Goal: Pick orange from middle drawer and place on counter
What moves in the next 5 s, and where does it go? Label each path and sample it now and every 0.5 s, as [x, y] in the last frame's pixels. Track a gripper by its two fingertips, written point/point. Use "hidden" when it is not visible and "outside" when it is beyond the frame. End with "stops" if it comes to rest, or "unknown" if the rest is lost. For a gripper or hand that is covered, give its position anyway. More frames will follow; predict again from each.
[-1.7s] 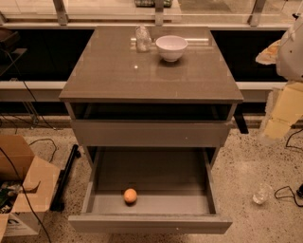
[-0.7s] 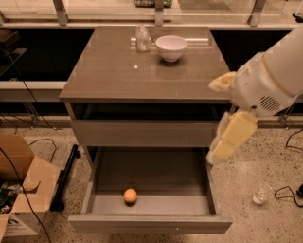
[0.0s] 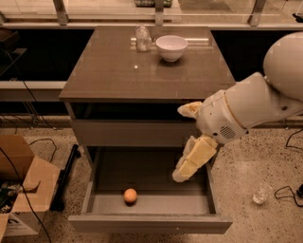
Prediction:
white gripper with yellow fingers: [178, 110]/[175, 179] [173, 123]/[170, 184] [165, 131]/[160, 187] [157, 136]/[147, 188] [152, 143]/[139, 189] [151, 152]/[137, 191] [151, 157]/[136, 194] [149, 160]/[132, 195] [147, 161]/[127, 196] [145, 164]/[123, 198] [141, 170]/[120, 203]

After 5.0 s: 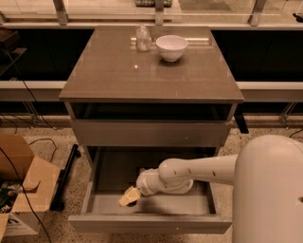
orange: [130, 196] [130, 196] [130, 196] [130, 195] [131, 188] [134, 178] [141, 168] [150, 157] [160, 140] [160, 102] [158, 79]
white gripper with yellow fingers: [141, 170]/[120, 203] [138, 177]/[118, 206] [131, 186]/[119, 202] [130, 186]/[121, 199] [131, 179]/[123, 191] [132, 168]/[125, 180] [137, 158]/[132, 173] [144, 146]/[142, 163] [152, 128]/[152, 147] [153, 91]/[152, 110] [151, 68]/[149, 85]

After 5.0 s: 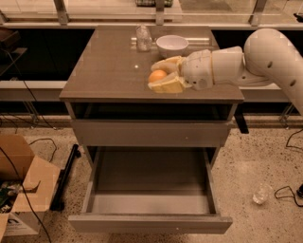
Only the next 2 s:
orange: [158, 79] [156, 71] [154, 68] [152, 68] [150, 68]
white gripper with yellow fingers: [151, 68]/[149, 85] [151, 61]/[146, 75] [150, 59]/[144, 72] [149, 59]/[141, 73] [148, 59]/[138, 75]

